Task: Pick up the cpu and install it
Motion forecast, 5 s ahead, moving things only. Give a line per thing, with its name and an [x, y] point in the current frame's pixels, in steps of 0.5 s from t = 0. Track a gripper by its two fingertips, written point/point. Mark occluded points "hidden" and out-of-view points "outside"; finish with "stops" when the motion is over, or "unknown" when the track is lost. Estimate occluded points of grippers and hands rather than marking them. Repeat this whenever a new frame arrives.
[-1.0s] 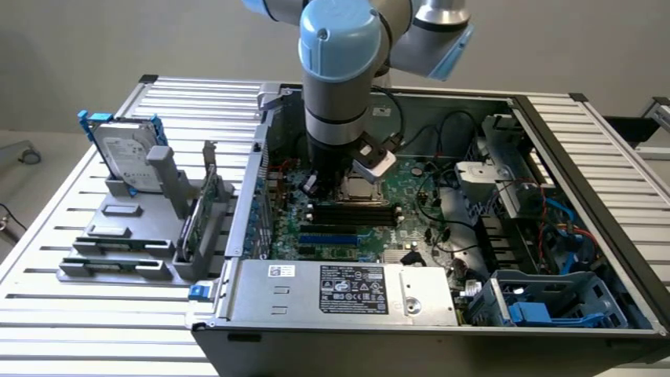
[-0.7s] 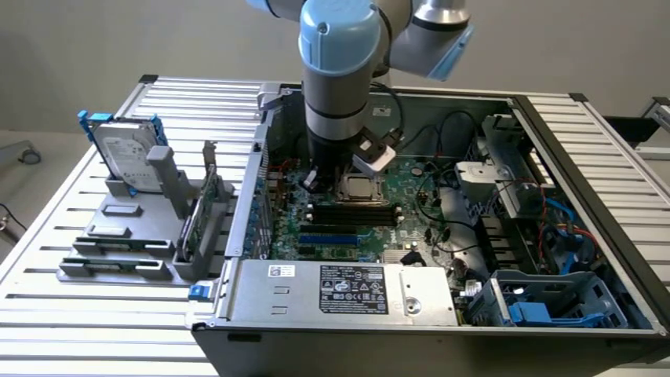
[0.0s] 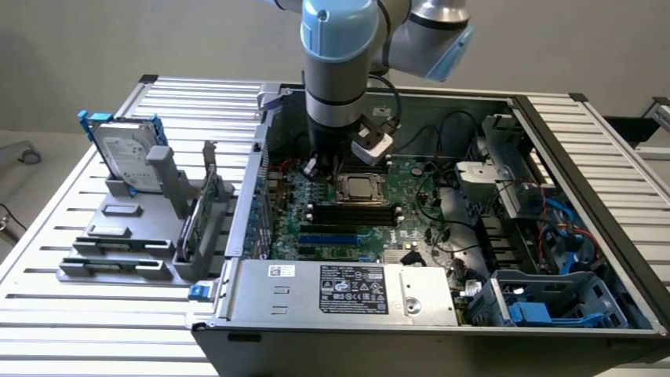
gripper: [332, 181]/[332, 181] [329, 180]/[329, 179] [327, 180]/[327, 180] [325, 179]/[326, 178] [324, 177]/[324, 177] [322, 178]/[323, 178] [321, 178]/[321, 178] [321, 175]/[321, 175] stops

